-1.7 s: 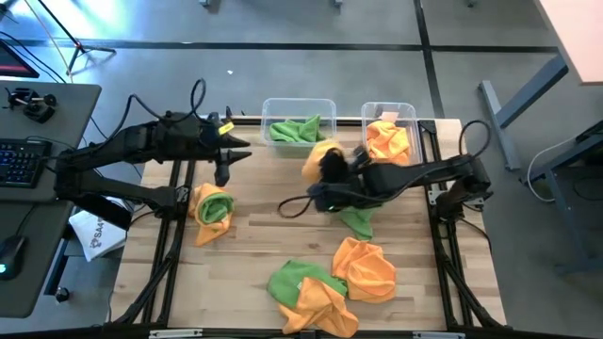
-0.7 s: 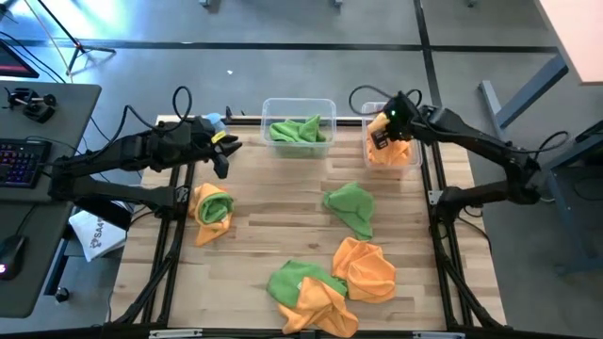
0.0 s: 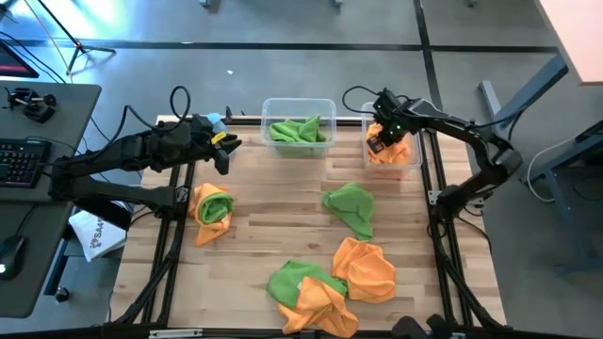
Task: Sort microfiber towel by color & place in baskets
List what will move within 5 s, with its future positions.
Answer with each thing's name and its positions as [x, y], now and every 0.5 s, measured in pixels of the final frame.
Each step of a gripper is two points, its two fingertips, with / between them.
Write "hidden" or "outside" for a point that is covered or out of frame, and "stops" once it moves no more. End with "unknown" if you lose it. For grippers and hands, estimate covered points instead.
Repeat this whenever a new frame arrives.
robot's right gripper: [384, 141]/[385, 141] [384, 138]/[392, 133] [390, 146]/[399, 142] [395, 151]/[404, 148] [391, 146]/[400, 141] [388, 134]/[394, 127] [382, 146]/[386, 138] [379, 153]/[382, 146] [380, 154]/[383, 147] [393, 139]/[397, 132] [392, 137]/[398, 130]

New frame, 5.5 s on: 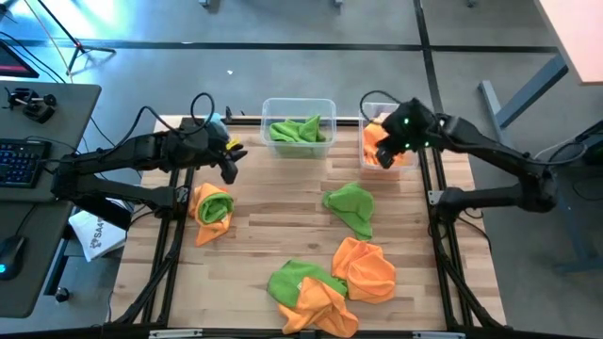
green towel: [351, 207] [351, 207] [351, 207] [351, 207] [352, 207] [350, 208] [334, 203] [311, 175] [297, 131] [295, 102] [296, 126]
robot's left gripper: [244, 147]/[247, 151] [247, 161]/[247, 163] [267, 179]/[267, 179] [314, 183]/[315, 191] [333, 187]/[335, 197] [330, 200]/[332, 207] [323, 188]/[323, 188] [297, 146]/[297, 146] [293, 92]/[293, 92] [292, 67]/[292, 67] [308, 103]/[308, 103]
robot's right gripper: [375, 146]/[376, 145] [360, 167]/[360, 167] [377, 183]/[377, 183] [380, 192]/[380, 192] [380, 193]/[380, 193] [380, 193]/[380, 193] [381, 193]/[381, 193] [374, 193]/[374, 193] [372, 187]/[372, 187] [371, 172]/[371, 172] [373, 158]/[373, 158]

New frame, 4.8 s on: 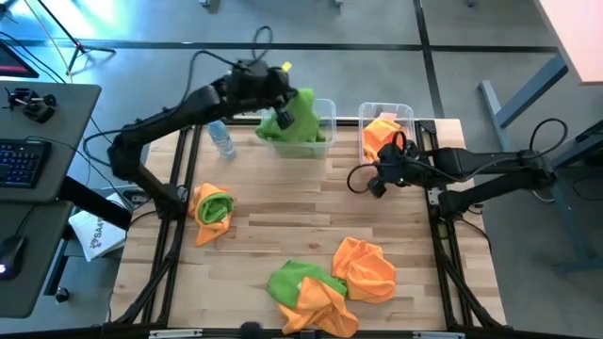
green towel: [293, 120] [296, 129] stops
robot's left gripper: [298, 93]/[298, 93] [298, 111]/[298, 111] [299, 108]/[299, 108] [304, 123]/[308, 124] [305, 109]/[312, 111] [293, 120]/[298, 123] [298, 172]/[298, 173] [295, 203]/[295, 203] [263, 208]/[263, 208] [251, 211]/[251, 211] [250, 211]/[250, 211]
robot's right gripper: [373, 163]/[373, 163] [372, 154]/[372, 154] [372, 154]/[372, 154] [373, 154]/[373, 154] [373, 157]/[373, 157] [373, 164]/[373, 164] [371, 177]/[371, 177] [369, 195]/[369, 195] [358, 210]/[358, 210] [370, 236]/[370, 236] [366, 241]/[372, 238]

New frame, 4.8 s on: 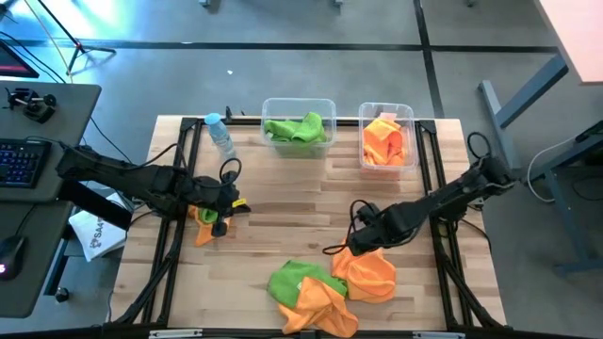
orange towel: [365, 270] [365, 271] [357, 252] [353, 219] [366, 176] [395, 137] [407, 99] [397, 97] [391, 99] [385, 120] [383, 136]
robot's left gripper: [250, 211]/[250, 211] [250, 213]/[250, 213] [250, 213]/[250, 213] [251, 213]/[251, 213] [257, 206]/[257, 206] [263, 186]/[263, 186] [266, 169]/[266, 169] [265, 165]/[265, 165] [264, 158]/[264, 158] [262, 150]/[262, 150] [262, 148]/[262, 148]
robot's right gripper: [367, 238]/[370, 237] [362, 244]/[369, 242] [360, 243]/[361, 243] [365, 195]/[365, 195] [384, 140]/[384, 140] [428, 80]/[428, 80] [426, 43]/[426, 43] [420, 33]/[420, 33] [400, 39]/[400, 39] [402, 76]/[402, 76] [414, 101]/[414, 101]

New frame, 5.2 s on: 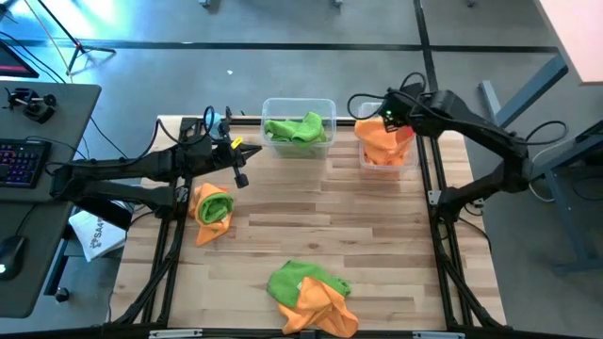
robot's left gripper: [262, 148]/[262, 148] [262, 148]/[262, 148] [263, 150]/[263, 150] [263, 150]/[263, 150] [263, 150]/[263, 150] [262, 147]/[262, 147] [262, 147]/[262, 147] [263, 154]/[263, 154] [257, 156]/[257, 156] [245, 154]/[247, 159] [234, 172]/[237, 175]
robot's right gripper: [413, 110]/[413, 110] [387, 131]/[387, 131] [385, 132]/[385, 132] [381, 146]/[381, 146] [379, 145]/[379, 145] [382, 141]/[385, 135] [387, 133]/[391, 126] [382, 134]/[383, 133] [365, 161]/[365, 160] [355, 177]/[355, 177] [354, 192]/[354, 192]

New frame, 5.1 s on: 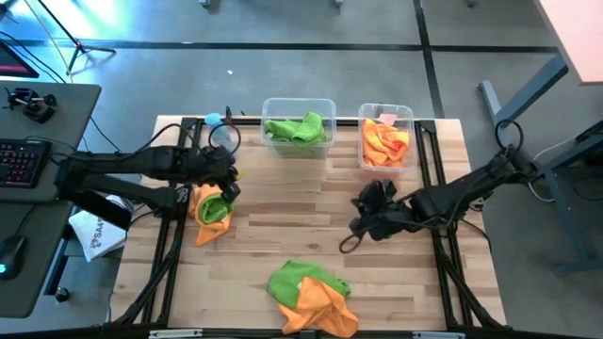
green towel: [216, 207] [216, 207] [216, 207] [215, 208] [214, 208] [217, 203] [225, 194] [235, 171] [244, 137] [267, 110] [294, 100]
orange towel: [210, 214] [210, 214] [210, 214] [210, 214] [210, 214] [210, 214] [211, 215] [216, 210] [221, 204] stops
robot's left gripper: [236, 173]/[239, 176] [239, 190]/[241, 192] [233, 205]/[235, 206] [220, 205]/[225, 209] [211, 210]/[215, 214] [213, 205]/[213, 205] [220, 176]/[220, 176] [219, 153]/[219, 153] [226, 110]/[226, 110] [256, 61]/[256, 61] [285, 77]/[285, 77]
robot's right gripper: [352, 200]/[352, 200] [362, 208]/[362, 208] [365, 211]/[365, 211] [365, 214]/[365, 214] [366, 213]/[366, 213] [366, 213]/[366, 213] [366, 213]/[366, 213] [366, 212]/[366, 212] [367, 201]/[367, 201] [365, 193]/[365, 193] [364, 192]/[364, 192]

